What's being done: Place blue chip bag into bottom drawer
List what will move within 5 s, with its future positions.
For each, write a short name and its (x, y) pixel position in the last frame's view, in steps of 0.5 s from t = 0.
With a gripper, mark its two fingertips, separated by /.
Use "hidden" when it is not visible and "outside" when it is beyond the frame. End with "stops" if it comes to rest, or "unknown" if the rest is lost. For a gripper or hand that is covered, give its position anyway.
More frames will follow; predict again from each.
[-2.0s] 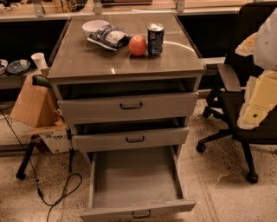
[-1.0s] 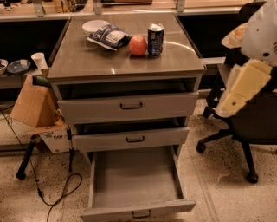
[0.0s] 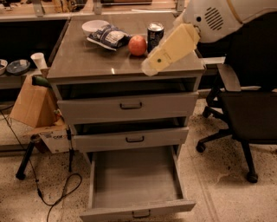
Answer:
robot gripper: (147, 70)/(174, 24) (145, 70)/(175, 24) (127, 58)/(158, 18) (100, 41)/(133, 10) (73, 24)/(108, 2) (79, 36)/(114, 15) (94, 44)/(126, 24) (94, 45)/(126, 25) (90, 43)/(122, 24) (83, 41)/(115, 24) (80, 40)/(112, 24)

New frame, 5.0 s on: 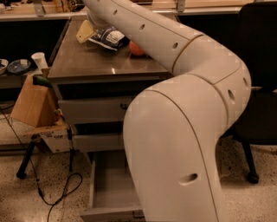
blue chip bag: (109, 37) (109, 37) (109, 37) (109, 37) (108, 37) (110, 36) (117, 34) (126, 25) (135, 23) (155, 34) (177, 60)
robot gripper: (80, 40)/(112, 24) (82, 46)/(115, 29) (84, 50)/(116, 32) (91, 48)/(114, 34) (99, 44)/(108, 37) (103, 41)/(110, 36) (110, 33)/(117, 30) (121, 23)/(128, 20) (129, 20)/(137, 17) (152, 31)/(160, 27) (173, 55)/(180, 52)

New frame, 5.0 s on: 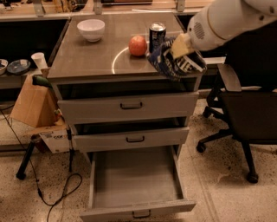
blue chip bag: (177, 60) (163, 100) (140, 135) (124, 155) (118, 158) (117, 156) (116, 157) (114, 161) (117, 168) (119, 174) (119, 179)
robot gripper: (173, 55)/(180, 52) (163, 95)/(170, 93) (142, 128)/(148, 127) (123, 149)/(129, 149) (118, 152)/(124, 152) (116, 150)/(122, 151) (116, 150)/(122, 152) (114, 153)/(121, 156) (118, 159)/(124, 162) (120, 165)/(126, 169) (120, 170)/(126, 173)

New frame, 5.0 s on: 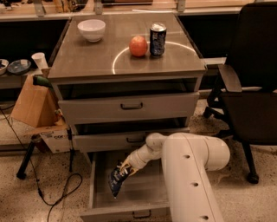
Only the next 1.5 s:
blue chip bag: (119, 179) (121, 186) (121, 189) (120, 191)
robot gripper: (120, 170)/(126, 173) (122, 177)/(128, 181) (123, 181)/(128, 185) (122, 182)/(128, 187)

